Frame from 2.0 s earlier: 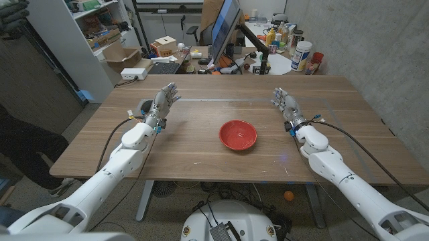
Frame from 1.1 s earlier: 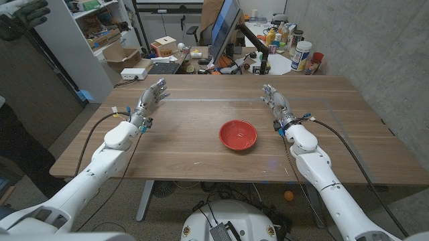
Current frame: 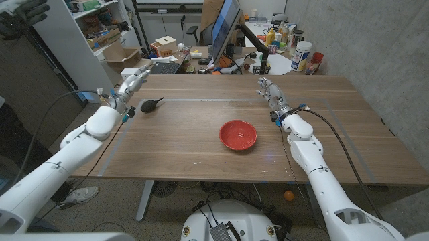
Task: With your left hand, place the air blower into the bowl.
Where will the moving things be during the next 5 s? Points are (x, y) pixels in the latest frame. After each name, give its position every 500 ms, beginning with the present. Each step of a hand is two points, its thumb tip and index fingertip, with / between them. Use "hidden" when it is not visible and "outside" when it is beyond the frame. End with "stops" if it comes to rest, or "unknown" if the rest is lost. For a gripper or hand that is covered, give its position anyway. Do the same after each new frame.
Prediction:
left robot hand: (147, 80)/(151, 64) (147, 70)/(145, 59) (147, 64)/(141, 54) (145, 63)/(140, 52) (143, 66)/(137, 55) (145, 71)/(138, 61) (148, 77)/(143, 69) (152, 83)/(147, 77) (158, 89)/(154, 85) (162, 96)/(158, 93) (160, 102)/(161, 98)
right robot hand: (257, 91)/(260, 78) (257, 92)/(260, 80) (257, 93)/(260, 81) (257, 94)/(261, 82) (257, 95)/(260, 82) (254, 94)/(256, 82) (250, 92)/(250, 80) (246, 92)/(246, 79) (240, 91)/(239, 79) (238, 91)/(236, 79) (237, 91)/(236, 78)

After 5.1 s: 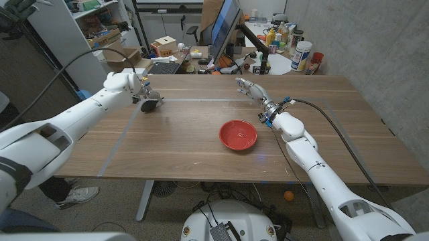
black rubber air blower: (150, 106) (150, 106) (149, 106) (147, 106) (148, 102) (148, 97) (148, 90) (152, 84) (160, 80) (168, 77) (175, 76)
left robot hand: (160, 103)/(162, 99) (157, 108)/(155, 101) (150, 110)/(152, 102) (141, 111)/(150, 102) (141, 107)/(149, 99) (140, 102)/(148, 95) (141, 94)/(148, 86) (147, 88)/(152, 77) (153, 85)/(159, 73) (160, 83)/(167, 71) (168, 82)/(176, 70)

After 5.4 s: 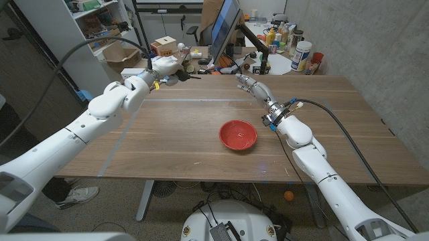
black rubber air blower: (182, 75) (192, 77) (203, 79) (211, 83) (216, 88) (220, 93) (225, 99) (231, 105) (235, 112) (236, 118) (237, 124)
left robot hand: (175, 81)/(183, 70) (184, 82)/(194, 71) (196, 84)/(206, 73) (203, 88)/(215, 77) (209, 93)/(221, 83) (212, 97)/(225, 89) (217, 103)/(230, 95) (223, 108)/(236, 102) (227, 114)/(240, 108) (229, 119)/(242, 115) (230, 125)/(242, 120)
right robot hand: (237, 86)/(236, 75) (236, 86)/(235, 74) (235, 86)/(234, 74) (235, 83)/(233, 72) (237, 77)/(233, 65) (240, 73)/(237, 60) (243, 70)/(241, 57) (245, 67)/(243, 53) (245, 64)/(243, 50) stops

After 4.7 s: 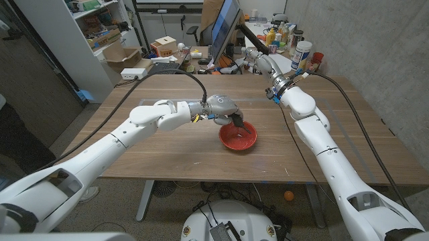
black rubber air blower: (237, 120) (237, 127) (237, 131) (236, 135) (238, 135) (240, 134) (244, 131) (247, 129) stops
red bowl: (238, 135) (238, 135) (239, 135) (240, 135) (243, 132) stops
left robot hand: (230, 122)/(242, 117) (231, 127)/(242, 123) (230, 131)/(241, 126) (230, 134)/(240, 129) (232, 137)/(241, 129) (235, 137)/(241, 127) (239, 135)/(243, 124) (243, 134)/(246, 121) (244, 135)/(247, 120) (242, 134)/(246, 118) (241, 128)/(244, 110)
right robot hand: (244, 63)/(242, 49) (244, 63)/(242, 49) (247, 60)/(245, 46) (250, 56)/(249, 44) (250, 54)/(249, 39) (249, 53)/(247, 39) (250, 54)/(248, 40) (251, 55)/(249, 41) (251, 54)/(249, 40) (250, 53)/(249, 38) (249, 53)/(248, 36)

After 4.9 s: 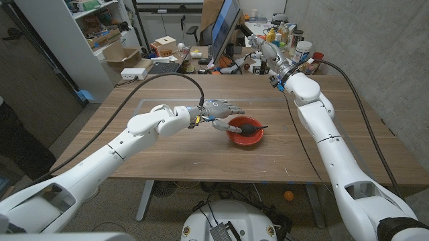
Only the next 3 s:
left robot hand: (241, 131)/(245, 112) (238, 118)/(239, 98) (234, 108)/(234, 86) (233, 100)/(232, 76) (233, 91)/(231, 67) (233, 84)/(228, 60) (231, 76)/(226, 55)

